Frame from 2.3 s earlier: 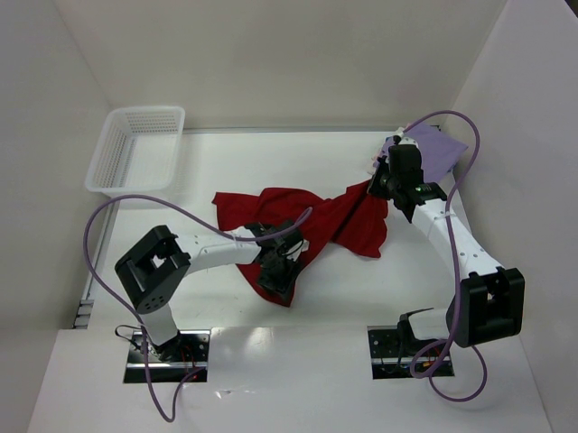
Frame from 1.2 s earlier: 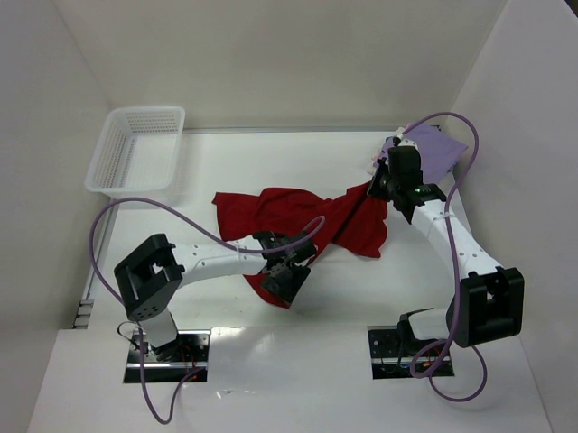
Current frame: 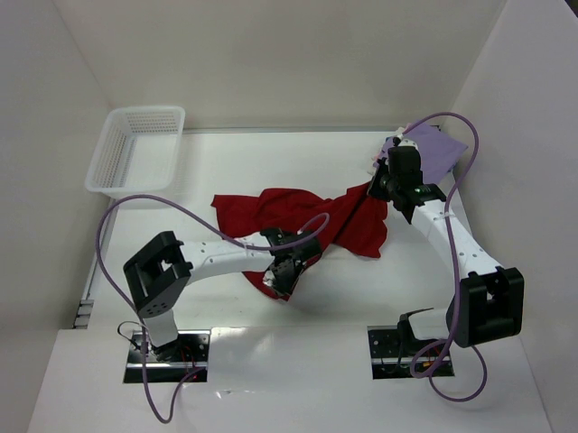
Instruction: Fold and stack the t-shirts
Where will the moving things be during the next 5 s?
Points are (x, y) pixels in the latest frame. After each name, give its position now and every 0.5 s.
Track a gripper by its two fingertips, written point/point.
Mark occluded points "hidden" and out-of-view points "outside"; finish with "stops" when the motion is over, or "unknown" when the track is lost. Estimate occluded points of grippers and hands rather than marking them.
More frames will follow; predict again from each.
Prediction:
dark red t-shirt: (300, 229) (299, 228) (297, 228) (297, 228) (297, 228) (297, 228) (297, 228) (297, 228) (297, 228) (307, 220) (297, 193)
robot's left gripper: (280, 294)/(280, 294) (272, 282)/(273, 283) (256, 265)/(264, 267) (255, 272)/(266, 275) (251, 265)/(267, 268) (245, 263)/(262, 264) (247, 270)/(262, 271) (253, 274)/(264, 274) (258, 276)/(258, 276) (254, 249)/(254, 249) (210, 185)/(210, 185)
robot's right gripper: (370, 187)/(370, 187) (370, 187)/(370, 187) (369, 187)/(369, 187) (369, 187)/(369, 187) (369, 187)/(369, 187) (369, 187)/(369, 187) (369, 187)/(369, 187) (369, 187)/(369, 187) (369, 187)/(369, 187) (370, 187)/(370, 187) (372, 166)/(372, 166)

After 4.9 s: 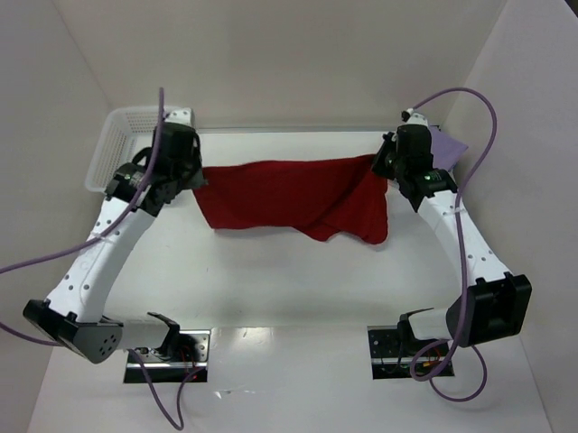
dark red t-shirt: (298, 195) (292, 184) (285, 173) (281, 198) (278, 237) (280, 244) stops
robot's left gripper: (199, 173)/(199, 173) (181, 110)/(181, 110) (150, 106)/(150, 106) (205, 181)/(205, 181) (203, 182)/(203, 182) (199, 180)/(199, 180) (200, 179)/(200, 179) (201, 180)/(201, 180) stops
robot's right gripper: (373, 160)/(373, 160) (388, 101)/(388, 101) (407, 87)/(407, 87) (356, 158)/(356, 158) (294, 223)/(294, 223) (306, 221)/(333, 227) (312, 238)/(335, 243) (310, 250)/(328, 254) (317, 259)/(318, 259) (287, 226)/(287, 226) (259, 248)/(273, 247)

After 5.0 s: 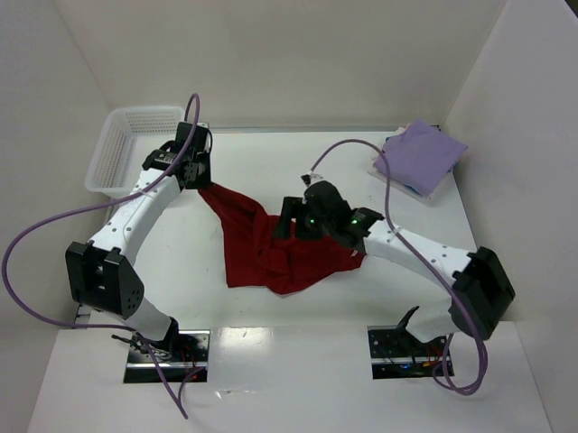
dark red t-shirt: (284, 243) (284, 243) (284, 243) (284, 243) (281, 242) (286, 200) (299, 117) (281, 110) (274, 137) (276, 144) (279, 141)
robot's left gripper: (203, 184)/(203, 184) (203, 184)/(203, 184) (203, 184)/(203, 184) (203, 184)/(203, 184) (203, 185)/(203, 185) (202, 185)/(202, 185) (141, 86)/(141, 86) (94, 63)/(94, 63) (64, 53)/(64, 53) (59, 69)/(59, 69) (100, 98)/(100, 98)
robot's right gripper: (275, 232)/(296, 232) (301, 247)/(316, 248) (292, 263)/(309, 263) (286, 257)/(304, 257) (294, 257)/(297, 257) (299, 213)/(299, 213) (386, 66)/(386, 66) (444, 38)/(444, 38) (453, 57)/(453, 57) (451, 62)/(451, 62) (436, 82)/(436, 82)

